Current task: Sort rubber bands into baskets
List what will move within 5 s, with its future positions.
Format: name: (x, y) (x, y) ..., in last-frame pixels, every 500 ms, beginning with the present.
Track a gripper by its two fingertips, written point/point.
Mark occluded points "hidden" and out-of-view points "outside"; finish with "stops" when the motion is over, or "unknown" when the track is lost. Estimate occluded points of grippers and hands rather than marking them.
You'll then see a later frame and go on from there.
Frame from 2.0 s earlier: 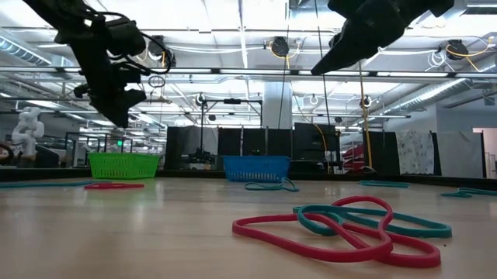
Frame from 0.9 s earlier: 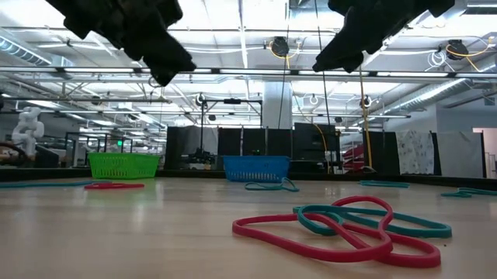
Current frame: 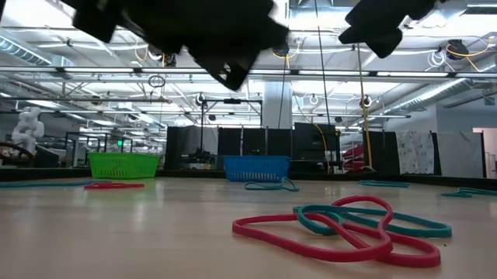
red rubber band: (338, 232) (338, 232) (338, 233) (339, 223) (335, 170) (303, 123) (271, 75) (239, 53) (209, 68) (178, 83) (156, 106)
teal rubber band: (370, 222) (370, 222) (369, 222) (366, 219) (363, 204) (361, 207) (359, 210) (351, 213) (336, 217) (321, 221) (315, 222)
robot's left gripper: (281, 42)/(265, 21) (360, 161)/(358, 156) (360, 209)/(357, 209) (362, 209)/(360, 209) (367, 58)/(366, 57) outside outside outside outside (187, 57)/(187, 57) (161, 81)/(161, 81)
robot's right gripper: (348, 24)/(342, 41) (358, 33)/(347, 49) (358, 26)/(347, 43) (358, 26)/(347, 43) (360, 25)/(349, 43) (361, 24)/(349, 42) (361, 24)/(350, 42) (367, 57)/(353, 72) (340, 56)/(328, 71) (291, 65)/(288, 71) (276, 96)/(276, 97)

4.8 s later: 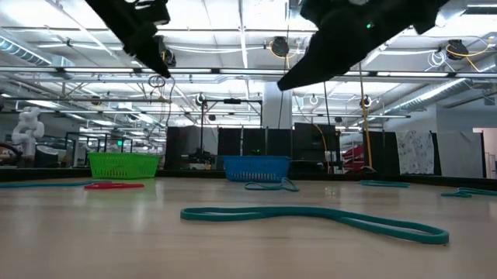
red rubber band: (164, 98) (144, 116) (134, 134) (128, 148) hidden hidden hidden hidden hidden hidden hidden
robot's left gripper: (170, 75)/(170, 75) (146, 88)/(146, 88) (129, 106)/(129, 106) (130, 128)/(130, 128) (126, 149)/(126, 149) (119, 147)/(120, 149) (116, 141)/(121, 147) (146, 121)/(151, 120) (183, 97)/(183, 92) (157, 136)/(151, 129) (120, 181)/(114, 180)
robot's right gripper: (279, 86)/(280, 88) (278, 109)/(279, 109) (283, 116)/(284, 116) (295, 91)/(295, 92) (307, 78)/(308, 81) (307, 79)/(308, 82) (307, 79)/(308, 83) (306, 77)/(307, 81) (314, 88)/(316, 92) (333, 100)/(333, 104) (333, 100)/(333, 103)

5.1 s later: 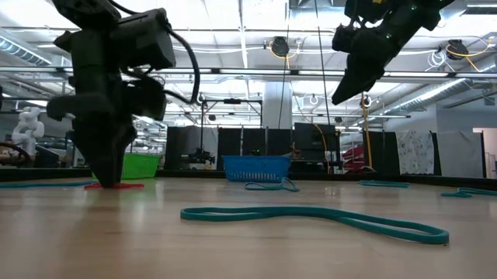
red rubber band: (114, 186) (114, 186) (126, 163) (152, 115) (142, 116) hidden hidden hidden hidden hidden hidden
robot's left gripper: (117, 186)/(111, 187) (114, 190)/(110, 191) (138, 157)/(137, 157) (168, 88)/(168, 88) (148, 92)/(148, 93) (138, 108)/(138, 108) (133, 140)/(133, 140) (126, 155)/(126, 155) (127, 140)/(131, 142) (172, 100)/(175, 98) (228, 55)/(229, 50)
robot's right gripper: (333, 100)/(333, 103) (332, 99)/(332, 103) (332, 99)/(332, 103) (329, 97)/(329, 100) (329, 97)/(329, 100) (329, 96)/(328, 99) (326, 93)/(325, 97) (320, 88)/(320, 91) (326, 96)/(326, 99) (357, 128)/(360, 130) (373, 162)/(378, 161)

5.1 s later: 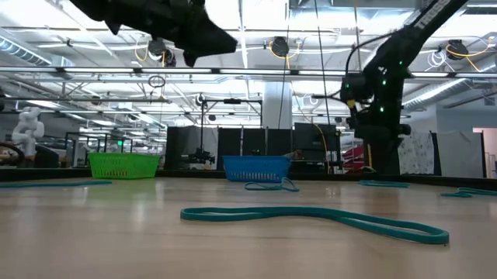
teal rubber band: (384, 184) (384, 184) (384, 184) (382, 175) (369, 141) (363, 113) (360, 93) (355, 88) (353, 87) (345, 81) (339, 62)
robot's left gripper: (236, 50)/(236, 45) (244, 55)/(244, 50) (243, 56)/(244, 52) (245, 58)/(245, 54) (278, 59)/(278, 56) (308, 67)/(310, 64) (336, 82)/(344, 78) (345, 81)/(348, 74) (346, 79)/(347, 78) (344, 77)/(344, 77) (332, 52)/(332, 51)
robot's right gripper: (377, 168)/(382, 166) (380, 181)/(384, 180) (386, 185)/(387, 185) (385, 166)/(385, 166) (360, 123)/(360, 123) (348, 95)/(348, 95) (350, 68)/(350, 68) (345, 65)/(345, 65) (345, 65)/(345, 65) (355, 73)/(352, 77) (388, 77)/(382, 87)

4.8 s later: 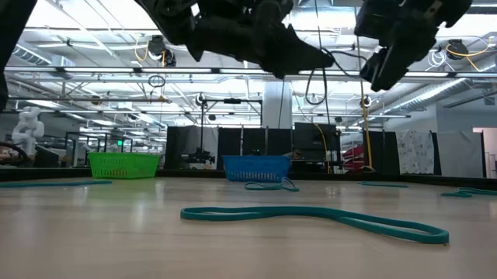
teal rubber band: (334, 74) (346, 42) hidden hidden hidden hidden hidden hidden hidden hidden hidden
robot's left gripper: (333, 62)/(333, 62) (363, 12)/(363, 12) outside outside outside outside outside (330, 98)/(327, 95) (228, 75)/(225, 75) (228, 58)/(228, 55) (227, 67)/(227, 64)
robot's right gripper: (381, 82)/(374, 90) (392, 75)/(386, 85) (401, 79)/(395, 90) (407, 82)/(402, 93) (407, 82)/(401, 93) (407, 82)/(402, 93) (408, 83)/(403, 93) (427, 105)/(423, 112) (455, 151)/(446, 152) (471, 176)/(460, 175) (476, 191)/(465, 189)

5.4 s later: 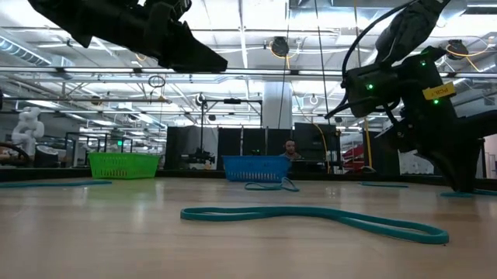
teal rubber band: (473, 193) (464, 184) (463, 115) (480, 56) hidden hidden hidden hidden hidden hidden hidden
robot's left gripper: (227, 67)/(227, 64) (227, 67)/(227, 64) (228, 66)/(227, 63) (228, 66)/(226, 62) (228, 64)/(226, 59) (227, 66)/(225, 61) (226, 69)/(224, 64) (226, 69)/(224, 65) (200, 104)/(198, 98) (175, 102)/(174, 95) (179, 99)/(179, 96)
robot's right gripper: (470, 193)/(464, 192) (448, 173)/(448, 173) (448, 99)/(448, 99) outside outside outside outside outside outside/(493, 90) (288, 104)/(284, 106) (268, 168)/(266, 168)

